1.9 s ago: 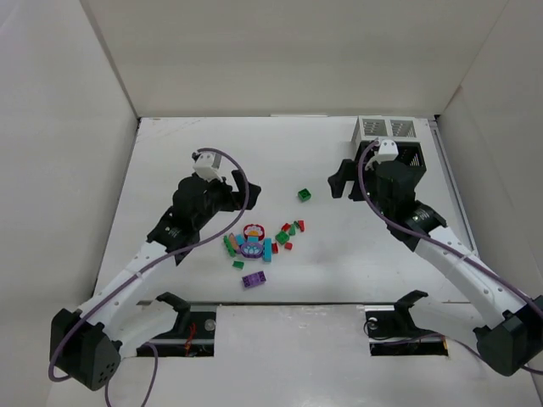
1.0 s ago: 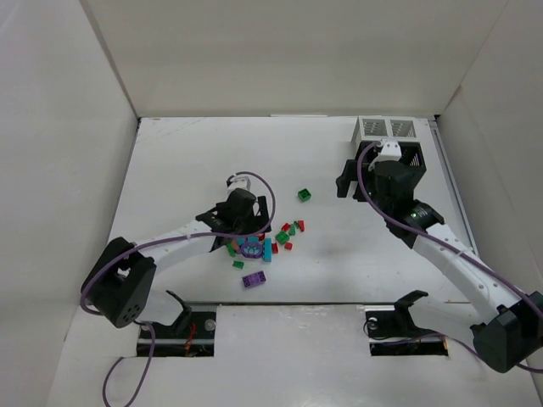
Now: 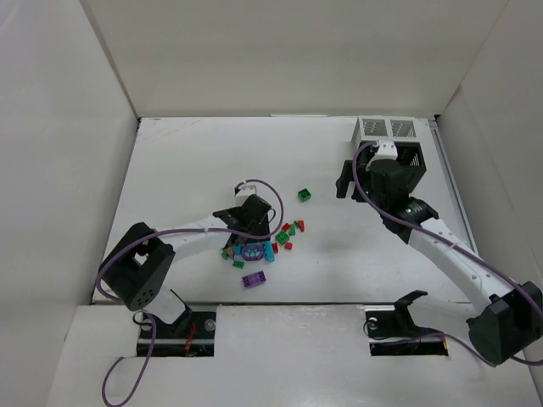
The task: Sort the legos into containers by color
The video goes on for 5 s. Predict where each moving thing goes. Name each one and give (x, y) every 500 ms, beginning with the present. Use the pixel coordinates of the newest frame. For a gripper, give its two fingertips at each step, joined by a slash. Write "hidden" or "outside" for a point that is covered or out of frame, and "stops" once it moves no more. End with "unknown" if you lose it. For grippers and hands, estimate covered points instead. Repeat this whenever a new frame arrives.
purple oval lego: (253, 252) (256, 240) (265, 192) (273, 184) (278, 186) (283, 184) (319, 172) hidden hidden hidden hidden
robot's left gripper: (243, 235)/(263, 234) (246, 223)/(264, 219) (247, 174)/(263, 164) (255, 166)/(269, 156) (259, 169)/(273, 158) (255, 169)/(269, 158) (244, 163)/(258, 151) (252, 166)/(268, 159) (259, 165)/(276, 162) stops
robot's right gripper: (338, 181)/(366, 182) (335, 182)/(363, 183) (308, 194)/(327, 177) (270, 202)/(280, 177) (268, 188)/(274, 177) (269, 188)/(274, 178) (297, 194)/(303, 186) (362, 126)/(372, 127) (371, 111)/(381, 113) (375, 114)/(385, 116) (361, 122)/(383, 125)

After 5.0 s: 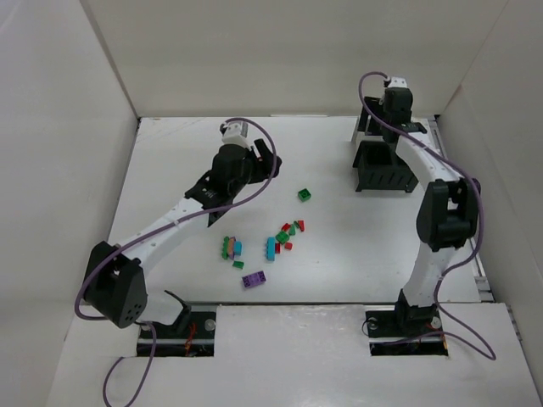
small teal brick: hidden (283, 158) (283, 164) (285, 167) (284, 168) (306, 175) hidden hidden hidden hidden hidden
red flower lego: hidden (277, 145) (276, 151) (277, 155) (275, 157) (246, 146) hidden hidden hidden hidden (298, 145)
robot's left gripper: (262, 163)/(279, 160) (264, 150)/(278, 142) (266, 160)/(276, 149) (270, 163)/(280, 152) (268, 165)/(278, 153) (244, 158)/(254, 145) (235, 143)/(250, 133) (249, 150)/(267, 148) (257, 158)/(274, 157) (262, 154)/(279, 154) (279, 150)/(295, 150)
robot's right gripper: (361, 123)/(383, 125) (301, 165)/(318, 150) (276, 182)/(290, 160) (274, 175)/(284, 161) (273, 172)/(280, 165) (294, 181)/(300, 174) (339, 150)/(348, 148) (375, 142)/(385, 144) (374, 144)/(383, 146) (368, 149)/(390, 155) (336, 153)/(357, 147)

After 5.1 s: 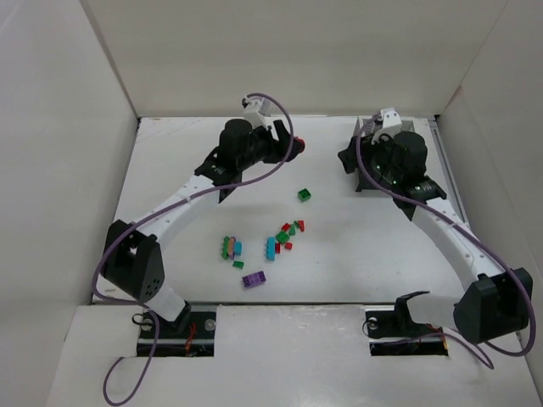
red flower lego: (298, 145) (371, 122) (381, 137) (391, 151) (394, 159) (395, 168) hidden (404, 162) stops
robot's left gripper: (287, 145)/(302, 145) (362, 117)/(374, 124) (397, 131)/(408, 140) (395, 153)/(407, 165) (392, 153)/(399, 172) (390, 158)/(395, 177) (391, 158)/(396, 179) (384, 148)/(392, 179) (301, 139)/(320, 148) (273, 161)/(298, 168) (264, 159)/(290, 164)
robot's right gripper: (339, 153)/(361, 147) (419, 158)/(444, 175) (447, 179)/(467, 203) (424, 168)/(449, 188) (391, 155)/(420, 165) (385, 161)/(411, 168) (380, 163)/(390, 165) (390, 160)/(400, 162) (405, 153)/(414, 157) (406, 142)/(416, 146) (403, 140)/(422, 146)

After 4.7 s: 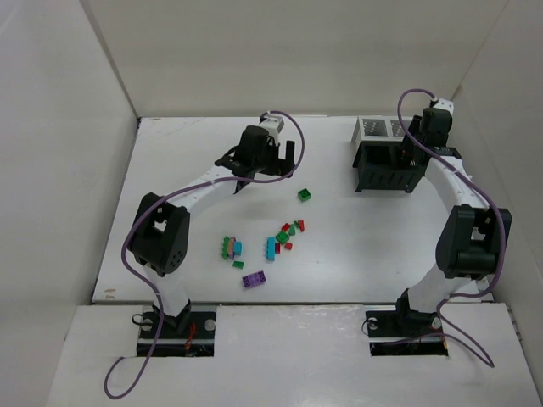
long green brick: (225, 248) (225, 248) (225, 248) (225, 248) (225, 248) (225, 248) (226, 249) (226, 251) (228, 241) (233, 221) (243, 194)
teal, purple and orange lego stack: (234, 248) (234, 248) (234, 248) (234, 248) (234, 248) (234, 248) (234, 248) (235, 251) (238, 240) (243, 220) (254, 192)
robot's left gripper: (269, 161)/(295, 167) (257, 158)/(285, 164) (242, 197)/(269, 199) (214, 237)/(239, 225) (211, 247)/(228, 235) (211, 241)/(225, 232) (216, 239)/(226, 234) (222, 242)/(229, 238) (225, 242)/(228, 240) (230, 208)/(233, 207) (243, 172)/(246, 172)
robot's right gripper: (407, 141)/(417, 144) (402, 139)/(423, 147) (384, 139)/(409, 144) (331, 161)/(355, 159) (327, 167)/(350, 164) (326, 169)/(349, 166) (327, 170)/(350, 167) (327, 170)/(350, 167) (328, 169)/(350, 166) (321, 172)/(342, 167) (277, 196)/(287, 176)

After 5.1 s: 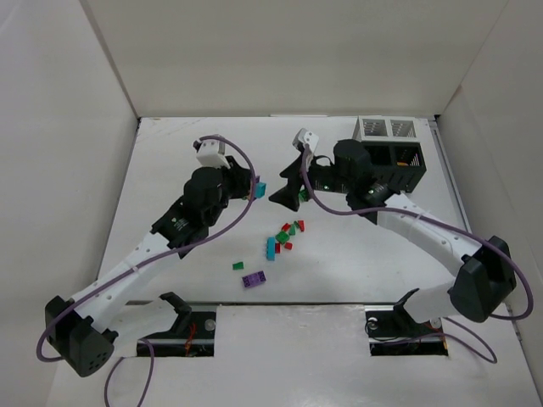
long green brick: (246, 190) hidden hidden hidden hidden hidden hidden (352, 104) (371, 122) (368, 118) hidden
teal, purple and orange lego stack: (257, 189) (265, 187) (266, 182) (266, 180) (279, 173) (325, 153) (375, 141) (403, 145) (406, 148) (405, 148) (398, 152)
robot's left gripper: (246, 170)/(249, 170) (253, 170)/(257, 170) (250, 168)/(254, 167) (249, 165)/(253, 165) (247, 166)/(250, 165) (261, 152)/(265, 152) (309, 108)/(312, 109) (349, 91)/(351, 93) (365, 111)/(367, 112) (362, 106)/(364, 107) (365, 111)/(367, 112)
robot's right gripper: (269, 197)/(279, 175) (258, 189)/(269, 173) (258, 188)/(268, 176) (259, 188)/(263, 182) (271, 180)/(275, 175) (324, 155)/(331, 152) (373, 143)/(382, 143) (404, 144)/(414, 147) (403, 147)/(413, 150) (402, 148)/(412, 151) (401, 151)/(411, 155)

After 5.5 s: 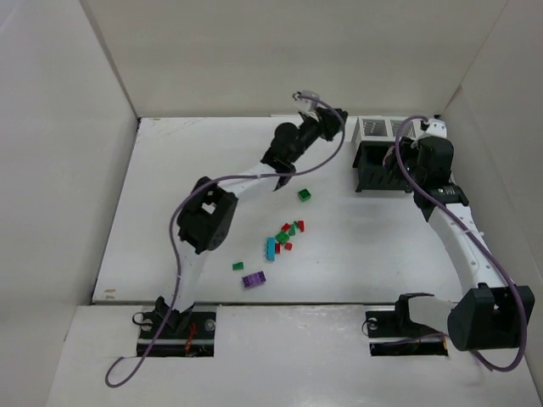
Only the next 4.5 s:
long green brick: hidden hidden (266, 126) (273, 124) (280, 132) (284, 147) (285, 146) (286, 144) (287, 140) (343, 116)
teal, purple and orange lego stack: (391, 156) (349, 174) (323, 185) stops
robot's left gripper: (343, 110)/(345, 111) (296, 102)/(299, 103) (268, 109)/(271, 110) (274, 115)/(276, 116) (284, 123)/(284, 123) (288, 132)/(288, 132) (288, 129)/(288, 129) (288, 127)/(288, 127) (287, 124)/(287, 127) (251, 94)/(269, 98)
robot's right gripper: (387, 158)/(397, 160) (333, 172)/(342, 171) (320, 191)/(328, 191) (309, 178)/(325, 174) (290, 144)/(303, 132) (281, 135)/(288, 124) (280, 139)/(287, 127) (279, 143)/(284, 132) (282, 137)/(284, 135) (352, 107)/(354, 107)

